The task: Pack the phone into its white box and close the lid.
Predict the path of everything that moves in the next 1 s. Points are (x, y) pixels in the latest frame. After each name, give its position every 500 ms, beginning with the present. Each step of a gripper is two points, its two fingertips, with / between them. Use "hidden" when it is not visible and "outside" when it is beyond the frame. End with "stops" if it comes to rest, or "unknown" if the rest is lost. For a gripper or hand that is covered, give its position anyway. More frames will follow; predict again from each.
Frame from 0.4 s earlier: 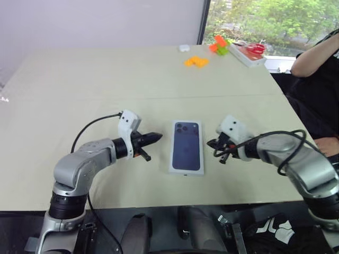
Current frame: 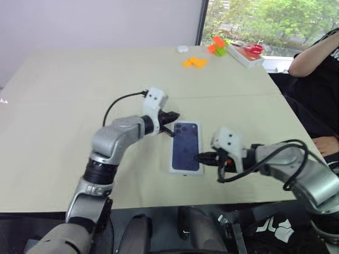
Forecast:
left gripper: (180, 114)/(179, 116) (180, 128)/(180, 130) (106, 116)/(108, 117)
right gripper: (195, 156)/(195, 158) (193, 165)/(193, 167) (221, 123)/(220, 124)

